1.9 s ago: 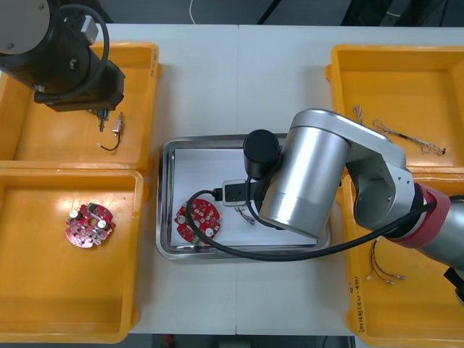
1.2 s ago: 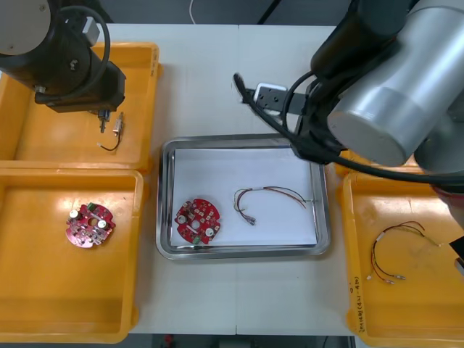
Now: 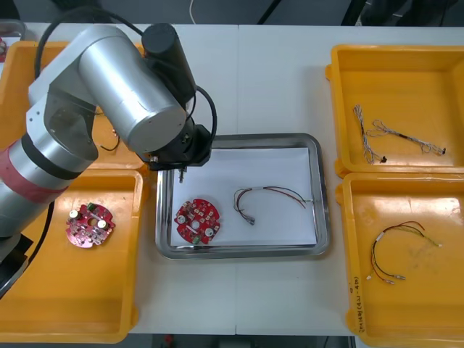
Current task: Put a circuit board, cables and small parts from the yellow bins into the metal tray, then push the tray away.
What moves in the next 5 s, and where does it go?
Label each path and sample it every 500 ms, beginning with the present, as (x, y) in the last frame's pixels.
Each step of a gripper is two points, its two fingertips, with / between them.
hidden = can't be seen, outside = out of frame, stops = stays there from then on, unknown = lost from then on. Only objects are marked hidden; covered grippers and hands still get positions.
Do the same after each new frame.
twisted white cable bundle: (405, 138) (405, 138) (405, 138) (405, 138) (405, 138) (405, 138) (405, 138) (404, 137) (402, 135) (401, 133) (417, 130)
robot's left gripper: (190, 159)/(183, 159) (195, 165)/(188, 165) (194, 167)/(188, 167) (203, 165)/(180, 165) (199, 157)/(176, 157) (156, 126)/(130, 131) (106, 104)/(82, 115) (90, 84)/(70, 98) (82, 83)/(65, 99) (93, 96)/(78, 111) (102, 104)/(87, 118)
robot's right gripper: outside outside outside (451, 116)/outside (416, 120)/(430, 107) (407, 136)/(420, 122) (403, 143)/(416, 129) (400, 149)/(413, 135) (402, 141)/(404, 139) (402, 133)/(403, 133) (423, 130)/(424, 130)

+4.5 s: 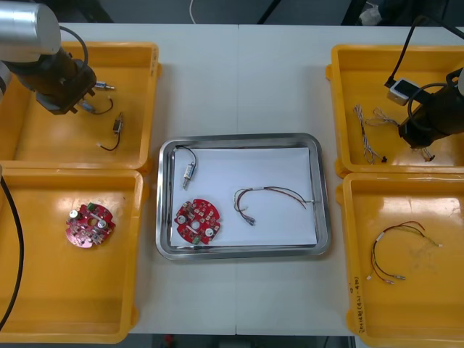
twisted white cable bundle: (401, 133) (417, 130) (429, 100) (398, 94) (344, 115) (310, 136) (288, 154) (274, 165) stops
small silver solenoid with wire: (94, 106) (94, 106) (95, 106) (94, 101) (82, 91) (84, 94) (100, 104) (109, 111) stops
robot's left gripper: (93, 96)/(78, 111) (102, 104)/(87, 118) (98, 109)/(94, 113) (97, 109)/(92, 113) (79, 90)/(73, 94) (83, 92)/(75, 95) (101, 101)/(93, 102) (110, 109)/(102, 111) stops
robot's right gripper: (402, 133)/(403, 133) (423, 130)/(424, 130) (456, 104)/(457, 104) (413, 89)/(414, 88) (346, 120)/(346, 119) (303, 138)/(303, 137) (279, 154)/(279, 153) (277, 167)/(277, 166) (272, 177)/(272, 167) (273, 179)/(273, 158) (274, 173)/(274, 151)

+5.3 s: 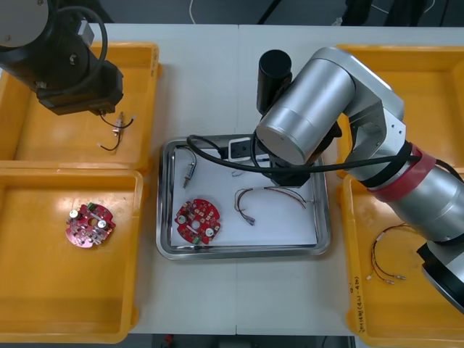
small silver solenoid with wire: (110, 113) (120, 116) (150, 132) (188, 152) (204, 168) (211, 177) stops
robot's left gripper: (111, 111)/(103, 112) (118, 111)/(110, 112) (154, 129)/(147, 129) (191, 152)/(184, 151) (209, 169)/(203, 168) (212, 178)/(205, 177) (222, 179)/(200, 175) (223, 178)/(201, 175) (209, 163)/(185, 160) (162, 143)/(136, 143) (105, 138)/(79, 140)
robot's right gripper: (283, 177)/(282, 154) (303, 140)/(311, 114) (363, 154)/(384, 137) (411, 156)/(438, 147) (447, 182)/outside (450, 203)/outside (447, 214)/outside (444, 216)/outside (443, 216)/outside (442, 213)/outside (402, 207)/(426, 203)

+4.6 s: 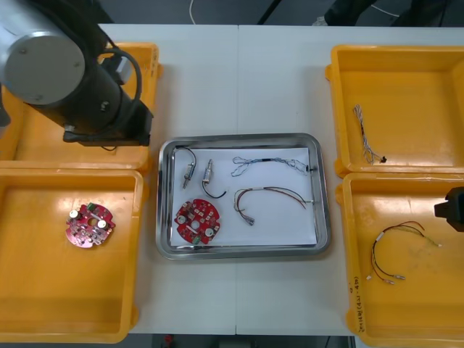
metal tray: (243, 196) (243, 196) (243, 196) (243, 196) (243, 196) (243, 196) (243, 196) (243, 196) (242, 194) (241, 186) (240, 178)
round red circuit board: (197, 221) (197, 221) (197, 221) (197, 221) (197, 221) (197, 221) (197, 221) (197, 221) (197, 220) (196, 212) (195, 204)
red and black cable: (270, 203) (270, 203) (270, 203) (270, 203) (270, 203) (270, 203) (270, 203) (270, 203) (270, 201) (269, 193) (268, 187)
twisted white cable bundle: (273, 166) (273, 166) (273, 166) (273, 166) (273, 166) (273, 166) (273, 166) (273, 166) (272, 165) (270, 158) (269, 151)
small silver solenoid with wire: (187, 167) (187, 167) (187, 167) (187, 167) (187, 167) (187, 167) (187, 167) (187, 167) (187, 166) (185, 160) (185, 154)
small silver solenoid with wire: (212, 179) (212, 179) (212, 179) (212, 179) (212, 179) (212, 179) (212, 179) (212, 179) (212, 178) (210, 171) (210, 164)
robot's left gripper: (148, 143)/(121, 144) (94, 141)/(67, 142) (41, 156)/(13, 161) (20, 170)/outside (22, 178)/outside stops
robot's right gripper: (437, 212)/outside (391, 204)/(414, 198) (330, 204)/(350, 191) (289, 221)/(306, 201) (274, 250)/(280, 222) (253, 253)/(254, 226) (246, 271)/(243, 245) (242, 265)/(239, 241) (242, 263)/(240, 238) (243, 249)/(243, 240) (242, 238)/(241, 231)

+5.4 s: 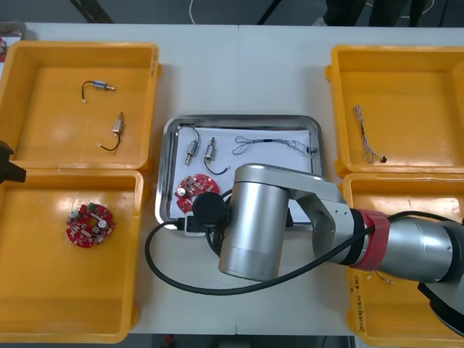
metal tray: (241, 172) (239, 159) (236, 138) (238, 125) (240, 112) (244, 95) (247, 84) (247, 79) (246, 78) stops
round red circuit board: (197, 194) (196, 181) (194, 159) (197, 146) (199, 132) (204, 115) (207, 104) (207, 100) (206, 98) stops
red and black cable: hidden hidden hidden hidden (268, 117) (271, 104) (275, 94) (276, 91) hidden hidden hidden
twisted white cable bundle: (273, 146) (272, 134) (268, 114) (269, 102) (270, 89) (274, 76) (277, 66) (278, 62) hidden hidden hidden
small silver solenoid with wire: (191, 144) (190, 132) (188, 112) (190, 100) (192, 89) (198, 73) (202, 62) (202, 58) (201, 57) stops
small silver solenoid with wire: (214, 157) (212, 144) (210, 123) (212, 111) (214, 99) (219, 83) (223, 73) (223, 69) (222, 68) stops
robot's right gripper: (241, 231)/(241, 223) (238, 216)/(238, 209) (234, 192)/(235, 185) (236, 179)/(236, 173) (238, 164)/(239, 158) (241, 143)/(241, 138) (244, 131)/(245, 126) (244, 128)/(244, 123) (240, 123)/(240, 118) (240, 132)/(241, 111) (233, 133)/(237, 109)

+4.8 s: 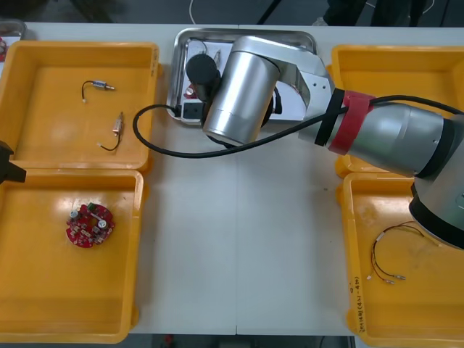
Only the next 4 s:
robot's right gripper: (235, 134)/(237, 111) (251, 145)/(260, 120) (279, 136)/(300, 119) (365, 145)/(389, 139) (438, 177)/outside (442, 199)/outside (447, 202)/outside stops

